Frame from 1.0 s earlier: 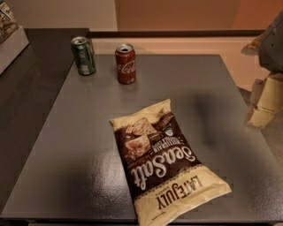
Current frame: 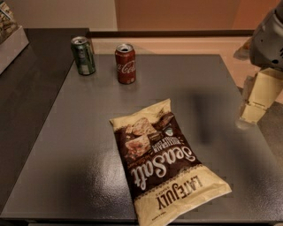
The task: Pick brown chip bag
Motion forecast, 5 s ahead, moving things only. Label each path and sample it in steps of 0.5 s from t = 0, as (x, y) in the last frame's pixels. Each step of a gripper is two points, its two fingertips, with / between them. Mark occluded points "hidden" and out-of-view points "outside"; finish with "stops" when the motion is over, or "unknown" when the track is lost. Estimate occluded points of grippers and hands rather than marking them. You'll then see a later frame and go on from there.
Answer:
brown chip bag: (162, 162) (162, 162) (162, 162) (162, 162) (162, 162) (162, 162) (162, 162) (163, 162) (163, 160) (168, 154) (177, 143)
robot gripper: (242, 126)/(236, 56) (227, 133)/(229, 72) (208, 142)/(226, 87) (197, 156)/(217, 106) (186, 171)/(208, 124) (177, 184)/(201, 139) (172, 191)/(196, 149) (176, 185)/(188, 165) (180, 178)/(183, 173) (185, 166)/(187, 162) (192, 147)/(194, 144)

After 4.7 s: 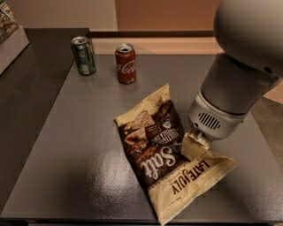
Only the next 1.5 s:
brown chip bag: (170, 152) (180, 139) (195, 123) (207, 112)
robot gripper: (186, 161)/(188, 158) (195, 140)/(197, 137) (207, 117)/(210, 114) (217, 100)/(219, 97)

